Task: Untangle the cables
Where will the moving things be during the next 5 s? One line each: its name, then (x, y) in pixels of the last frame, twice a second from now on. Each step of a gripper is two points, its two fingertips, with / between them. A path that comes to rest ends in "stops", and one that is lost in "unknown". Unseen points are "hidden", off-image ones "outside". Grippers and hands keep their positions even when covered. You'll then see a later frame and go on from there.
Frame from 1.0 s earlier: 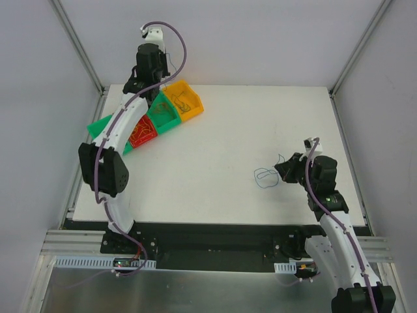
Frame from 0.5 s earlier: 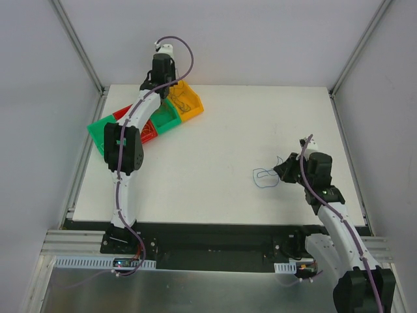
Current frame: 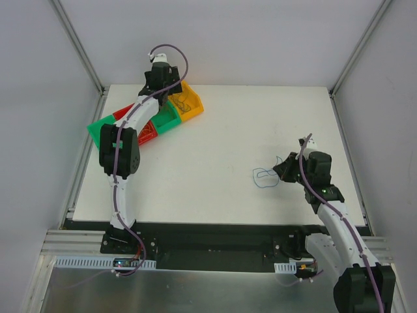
thin blue cable: (267, 175) (256, 178) (220, 191) (221, 194) (220, 196) (223, 190) (220, 161) (216, 114) (191, 90) (187, 92) (182, 100)
robot's left gripper: (159, 87)/(176, 84) (168, 118)/(181, 109) (175, 158)/(188, 154) (206, 185)/(223, 190) (217, 186)/(233, 199) (225, 194)/(226, 194) (215, 159)/(216, 159) (212, 110)/(212, 110) (186, 83)/(187, 83) (180, 92)/(180, 92) (177, 94)/(182, 95)
robot's right gripper: (274, 167)/(274, 167) (262, 168)/(262, 168) (232, 176)/(232, 176) (250, 177)/(264, 175) (266, 179)/(280, 180) (267, 180)/(280, 181) (270, 177)/(283, 179) (267, 180)/(281, 181) stops

